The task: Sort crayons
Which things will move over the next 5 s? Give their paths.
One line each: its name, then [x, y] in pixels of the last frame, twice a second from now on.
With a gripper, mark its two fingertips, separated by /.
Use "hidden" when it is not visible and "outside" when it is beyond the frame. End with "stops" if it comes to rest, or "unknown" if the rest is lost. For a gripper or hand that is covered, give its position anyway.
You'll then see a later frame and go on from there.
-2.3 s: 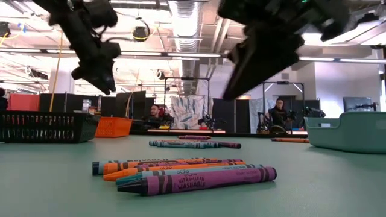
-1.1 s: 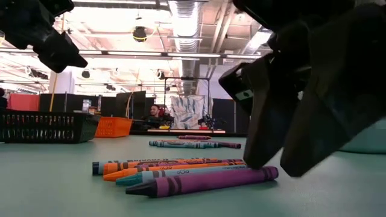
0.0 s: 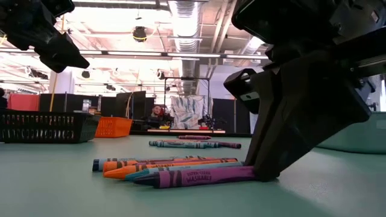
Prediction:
purple crayon: [201, 177] [181, 99] [126, 52] [128, 64] [128, 65] [124, 58] [113, 57] [100, 62] [102, 65] [103, 69] [99, 74]
robot's left gripper: [87, 61]/[78, 52] [92, 61]/[86, 52] [111, 70]/[110, 55] [124, 72]/[125, 54] [123, 72]/[124, 54] [123, 72]/[124, 54] [127, 63]/[127, 45] [121, 67]/[121, 48] [119, 71]/[118, 54] [115, 76]/[115, 74] [105, 95]/[105, 93]
robot's right gripper: [268, 183]/[267, 183] [215, 71]/[214, 71] [160, 74]/[160, 74] [159, 75]/[159, 75] [157, 69]/[157, 69] [152, 66]/[152, 66] [139, 57]/[139, 57] [125, 63]/[125, 63] [129, 69]/[129, 69] [130, 72]/[128, 66] [143, 71]/[140, 50]

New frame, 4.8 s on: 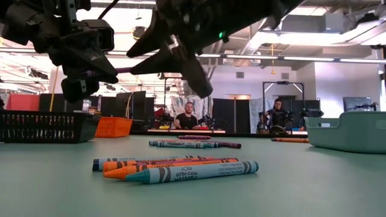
purple crayon: [104, 72] [91, 78] [57, 99] hidden hidden hidden hidden hidden hidden hidden hidden
robot's left gripper: [116, 79]/[116, 76] [93, 81]/[93, 81] [59, 107]/[59, 107] [60, 112]/[58, 113] [106, 71]/[107, 71] [106, 7]/[97, 2] [101, 24]/[89, 22] [113, 68]/[110, 70] [107, 66]/[102, 67] [105, 64]/[99, 65] [104, 63]/[97, 64]
robot's right gripper: [133, 71]/[129, 55] [182, 95]/[173, 71] [189, 96]/[182, 75] [183, 99]/[177, 80] [189, 81]/[185, 74] [174, 118]/[175, 117] [177, 125]/[180, 124] [180, 131]/[182, 129] [177, 149]/[179, 146] [179, 136]/[181, 134] [181, 157]/[183, 153]

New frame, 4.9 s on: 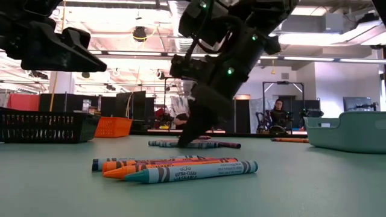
light blue crayon: [189, 145] [187, 145] [204, 127] [232, 97] [301, 89] [344, 100] hidden hidden hidden hidden hidden
robot's left gripper: [104, 64]/[98, 65] [104, 63]/[97, 64] [103, 64]/[97, 65] [101, 68]/[94, 69] [101, 68]/[94, 69] [100, 71]/[93, 72] [101, 71]/[94, 72] [126, 48]/[120, 45] [189, 97]/[188, 98] [181, 126]/[181, 127] [172, 136]/[172, 137]
robot's right gripper: [182, 147]/[183, 144] [186, 166]/[187, 162] [188, 149]/[188, 149] [229, 98]/[229, 98] [311, 83]/[311, 83] [340, 101]/[340, 100] [349, 113]/[353, 109] [313, 92]/[316, 88] [319, 48]/[316, 50] [324, 35]/[317, 36] [310, 25]/[305, 27]

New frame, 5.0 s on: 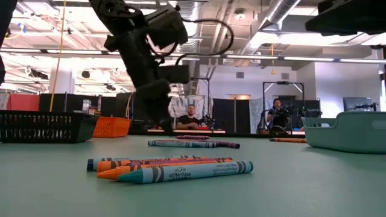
orange crayon: [178, 142] [178, 142] [178, 142] [178, 142] [178, 142] [177, 142] [166, 120] [141, 101] [114, 110] hidden hidden
robot's left gripper: [172, 136]/[172, 137] [170, 141]/[170, 143] [175, 137]/[175, 138] [162, 141]/[162, 143] [157, 145]/[156, 146] [145, 154]/[145, 155] [155, 121]/[155, 121] [130, 102]/[130, 102] [109, 106]/[111, 106] [105, 105]/[109, 107] [125, 102]/[129, 103]
robot's right gripper: [310, 25]/[305, 27] [306, 30]/[300, 32] [306, 30]/[300, 32] [306, 31]/[300, 32] [306, 31]/[301, 33] [306, 31]/[301, 33] [306, 32]/[301, 34] [298, 30]/[293, 32] [290, 39]/[287, 41] stops

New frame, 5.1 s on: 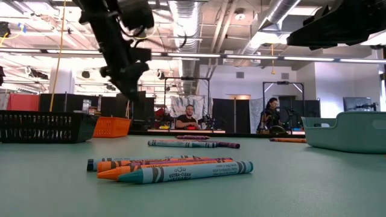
orange crayon: [290, 140] [290, 140] [290, 140] [290, 140] [290, 140] [290, 140] [290, 140] [290, 141] [286, 142] [280, 144] [279, 145]
robot's left gripper: [136, 101]/[139, 102] [163, 80]/[164, 76] [158, 70]/[158, 65] [155, 76]/[154, 73] [154, 78]/[153, 75] [153, 79]/[152, 76] stops
robot's right gripper: [290, 40]/[287, 41] [284, 41]/[281, 43] [256, 65]/[257, 66] [274, 113]/[276, 113] [284, 139]/[285, 138] [279, 134]/[280, 133] [284, 143]/[286, 141] [284, 145]/[285, 144] [258, 123]/[258, 123] [268, 134]/[268, 134] [272, 148]/[272, 148]

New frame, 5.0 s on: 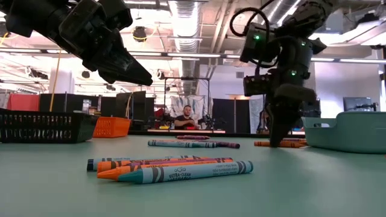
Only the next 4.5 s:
orange crayon: [279, 145] [285, 142] stops
robot's left gripper: [152, 81]/[151, 78] [152, 82]/[150, 79] [149, 87]/[148, 84] [149, 87]/[148, 84] [148, 87]/[148, 84] [149, 86]/[148, 83] [156, 44]/[154, 42] [133, 40]/[131, 39] [135, 64]/[134, 62] [132, 78]/[130, 75]
robot's right gripper: [272, 148]/[272, 148] [268, 121]/[267, 120] [272, 128]/[274, 127] [272, 130]/[275, 129] [294, 133]/[293, 130] [301, 134]/[301, 132] [298, 132]/[299, 130] [292, 133]/[294, 132] [287, 144]/[290, 142] [282, 143]/[282, 143]

